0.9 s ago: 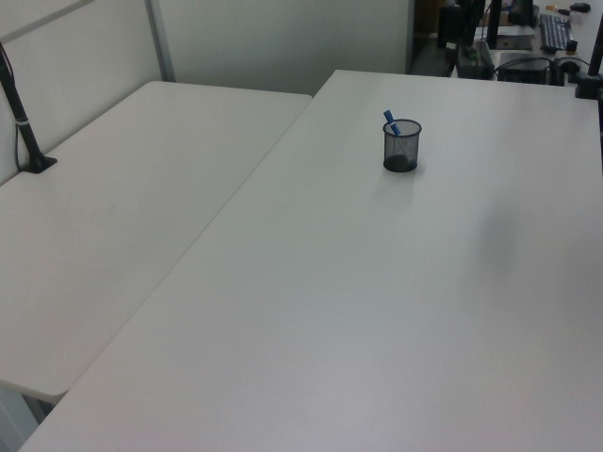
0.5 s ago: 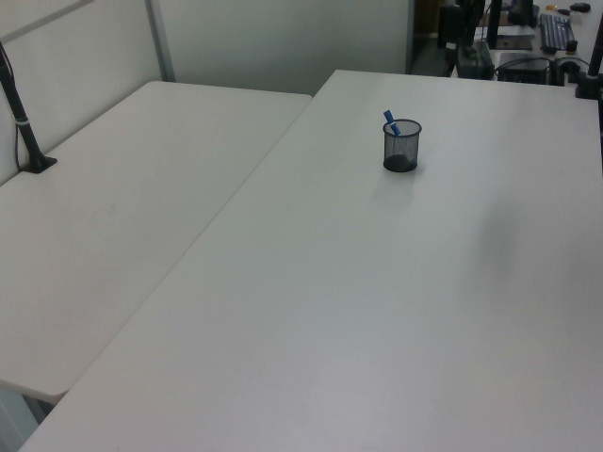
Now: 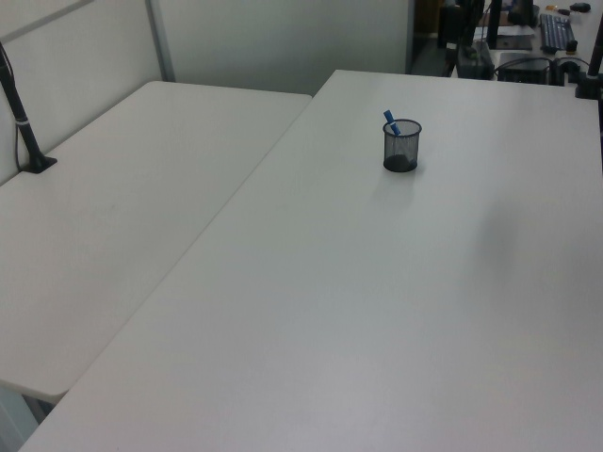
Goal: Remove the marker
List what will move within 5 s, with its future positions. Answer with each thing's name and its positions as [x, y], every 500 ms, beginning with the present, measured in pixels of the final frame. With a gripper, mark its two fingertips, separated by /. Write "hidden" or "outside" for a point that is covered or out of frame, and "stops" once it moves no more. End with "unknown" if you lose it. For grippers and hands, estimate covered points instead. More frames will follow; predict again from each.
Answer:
blue and white marker: [399, 137] [399, 137] [399, 137] [399, 137] [399, 136] [406, 121] [441, 83] [468, 132] [454, 182] [447, 196] [445, 201]
gripper: [465, 45]/[451, 60] [454, 44]/[452, 62] [427, 68]/[415, 86] [398, 102]/[380, 118] [382, 116]/[378, 119] [383, 104]/[379, 107] [425, 53]/[422, 55] [438, 128]/[436, 130] [420, 177]/[418, 180] [416, 183]/[412, 189] [416, 147]/[402, 164]

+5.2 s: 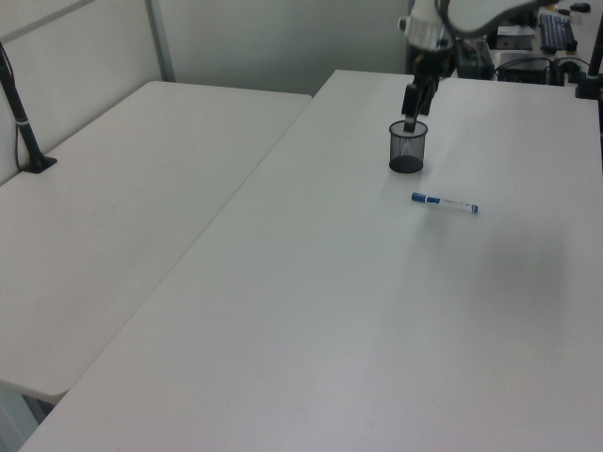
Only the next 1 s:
gripper: [423, 116]/[409, 132] [476, 44]/[462, 58] [474, 40]/[459, 55]

